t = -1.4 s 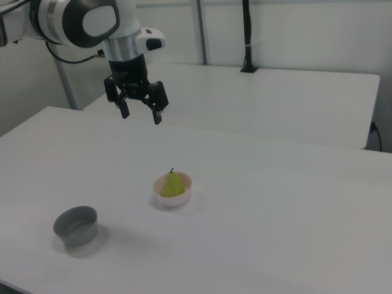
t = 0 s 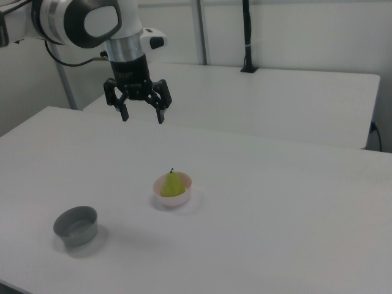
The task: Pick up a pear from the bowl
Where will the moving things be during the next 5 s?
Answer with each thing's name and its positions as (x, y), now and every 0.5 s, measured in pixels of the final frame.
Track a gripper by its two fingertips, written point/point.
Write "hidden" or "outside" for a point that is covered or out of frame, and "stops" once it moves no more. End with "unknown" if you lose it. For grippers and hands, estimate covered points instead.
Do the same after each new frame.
green pear: (173, 187) (173, 187) (173, 187) (173, 187) (172, 187) (171, 186) (171, 186) (169, 178) (165, 161) (163, 150) (162, 139)
gripper: (161, 122)/(128, 120) (163, 123)/(129, 123) (168, 140)/(134, 139) (177, 159)/(147, 159) (181, 172)/(152, 172) (181, 183)/(157, 183) (178, 185)/(162, 186) (179, 181)/(163, 181) (174, 160)/(157, 160) (163, 141)/(145, 141) (163, 132)/(145, 131)

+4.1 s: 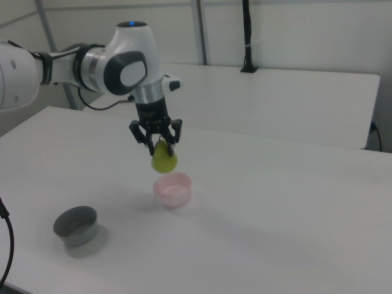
green pear: (164, 157) (163, 147) (162, 137) (191, 153) (222, 171) (247, 188) (252, 203) (256, 217) (258, 222) stops
gripper: (171, 155)/(155, 155) (161, 138)/(143, 138) (169, 133)/(150, 132) (196, 140)/(175, 141) (232, 154)/(211, 154) (261, 191)/(241, 189) (265, 218)/(246, 214) (268, 221)/(247, 216) (271, 197)/(237, 191) (229, 153)/(194, 147) (163, 124)/(131, 113)

